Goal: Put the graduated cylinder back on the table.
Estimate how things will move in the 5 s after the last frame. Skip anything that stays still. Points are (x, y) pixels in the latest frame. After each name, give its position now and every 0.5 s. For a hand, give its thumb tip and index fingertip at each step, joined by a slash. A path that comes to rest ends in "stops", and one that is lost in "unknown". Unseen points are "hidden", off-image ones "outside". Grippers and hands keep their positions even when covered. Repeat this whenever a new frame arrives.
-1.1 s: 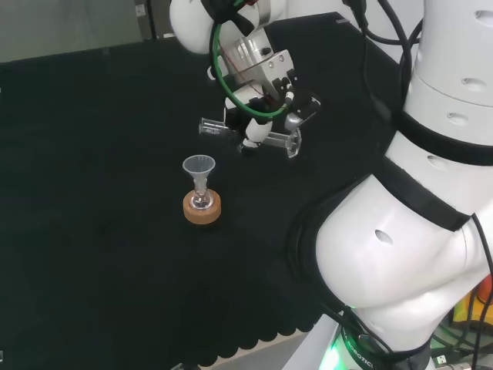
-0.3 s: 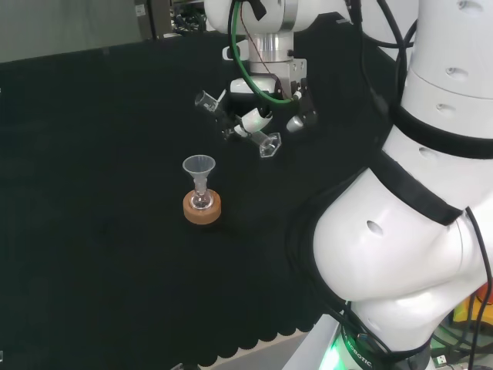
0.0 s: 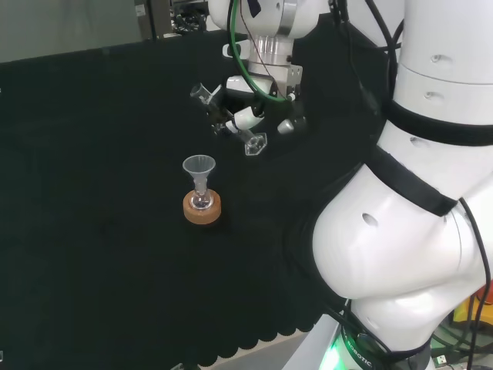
glass graduated cylinder: (230, 120) (215, 116) (204, 113) stops
robot hand: (216, 130)/(210, 116) (202, 126)/(198, 112) (190, 122)/(187, 110) (188, 121)/(185, 110) (188, 121)/(185, 110) (188, 122)/(186, 110) (189, 122)/(184, 107) (190, 122)/(181, 103) (199, 113)/(190, 89) (215, 97)/(206, 70) (230, 82)/(223, 51)

